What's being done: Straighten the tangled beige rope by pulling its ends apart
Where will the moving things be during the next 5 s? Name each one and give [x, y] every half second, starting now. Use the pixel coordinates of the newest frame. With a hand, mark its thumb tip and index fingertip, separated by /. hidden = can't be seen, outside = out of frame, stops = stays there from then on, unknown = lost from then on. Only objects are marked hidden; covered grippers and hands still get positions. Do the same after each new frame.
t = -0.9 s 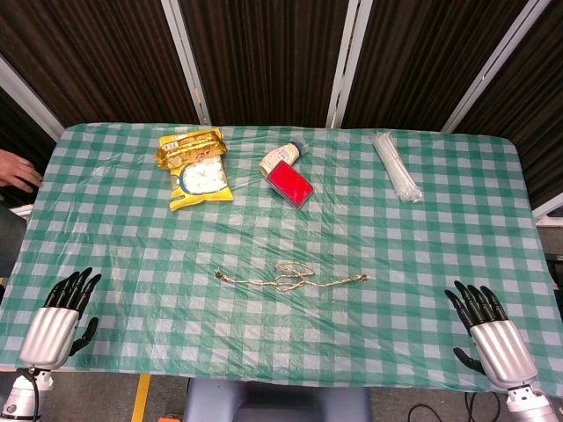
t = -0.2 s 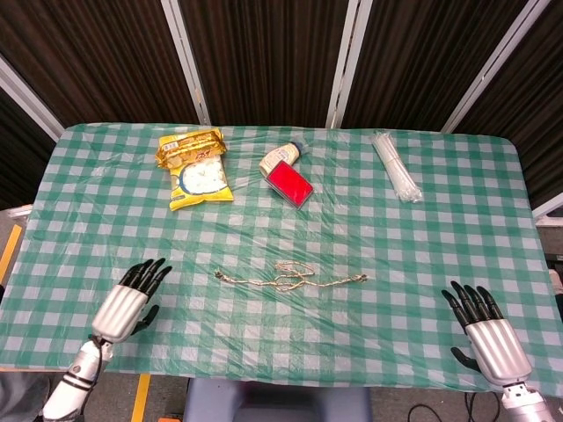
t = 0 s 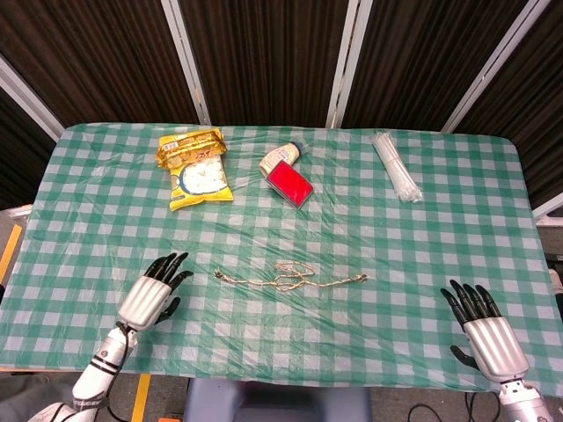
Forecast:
left robot hand: [179, 298]/[193, 273] [213, 285]/[220, 275] [226, 281]/[233, 273] [227, 282]/[230, 277] [224, 283]/[228, 280] [219, 286]/[223, 282] [217, 286]/[220, 282] [214, 286]/[218, 282] [214, 286]/[217, 282] [205, 280]/[209, 276] [179, 268]/[181, 264]
right robot hand: [451, 346]/[441, 288] [450, 346]/[439, 288] [452, 345]/[442, 287] [453, 345]/[443, 287] [449, 345]/[437, 288] [418, 322]/[398, 270] [375, 294]/[365, 272] [353, 284]/[348, 275] [350, 284]/[346, 279] [363, 276]/[359, 271] [402, 264]/[399, 259]

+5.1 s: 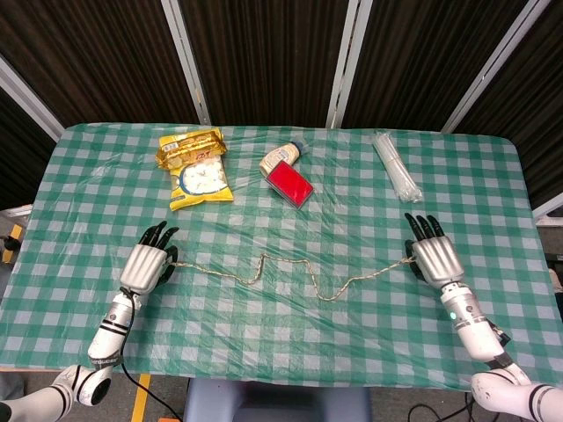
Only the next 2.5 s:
beige rope: [292, 273] [301, 266] [307, 270] [305, 277] stops
left robot hand: [172, 266]/[174, 261] [143, 263]/[146, 258] [142, 265]/[144, 260] [148, 271]/[150, 266] [147, 269]/[150, 230] [110, 304]/[108, 260]
right robot hand: [412, 262]/[409, 257] [457, 268]/[457, 263] [472, 276]/[472, 271] [464, 281]/[463, 276] [467, 294]/[461, 247] [481, 314]/[484, 261]

